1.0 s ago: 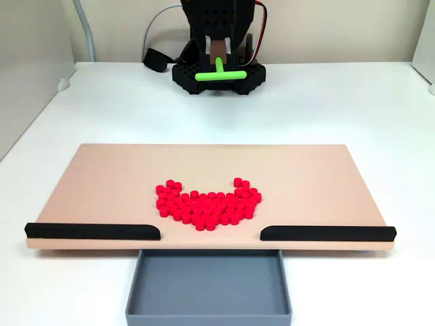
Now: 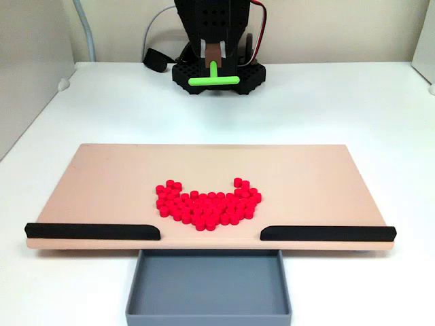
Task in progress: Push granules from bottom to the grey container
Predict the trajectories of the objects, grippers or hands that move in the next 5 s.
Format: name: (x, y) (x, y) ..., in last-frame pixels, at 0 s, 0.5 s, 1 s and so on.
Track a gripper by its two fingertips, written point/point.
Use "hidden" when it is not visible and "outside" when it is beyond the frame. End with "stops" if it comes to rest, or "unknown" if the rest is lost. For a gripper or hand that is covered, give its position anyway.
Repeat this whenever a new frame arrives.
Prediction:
green T-shaped pusher with brown handle: (213, 67) (214, 68) (215, 70) (214, 74) (219, 86) (229, 110) (235, 140) (236, 158) (235, 165) (232, 171) (231, 175)
black robot gripper: (203, 55)/(224, 54) (204, 56)/(224, 55) (204, 58)/(225, 57) (204, 62)/(224, 61) (209, 73)/(229, 73) (218, 96)/(238, 96) (224, 125)/(244, 125) (226, 143)/(246, 143) (224, 149)/(244, 149) (222, 154)/(243, 154) (222, 159)/(242, 159)

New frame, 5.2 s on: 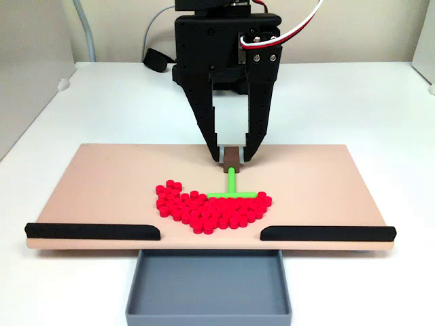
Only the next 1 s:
green T-shaped pusher with brown handle: (232, 176) (222, 123) (215, 81)
black robot gripper: (222, 160)/(242, 160) (212, 109)/(233, 109) (205, 69)/(226, 69)

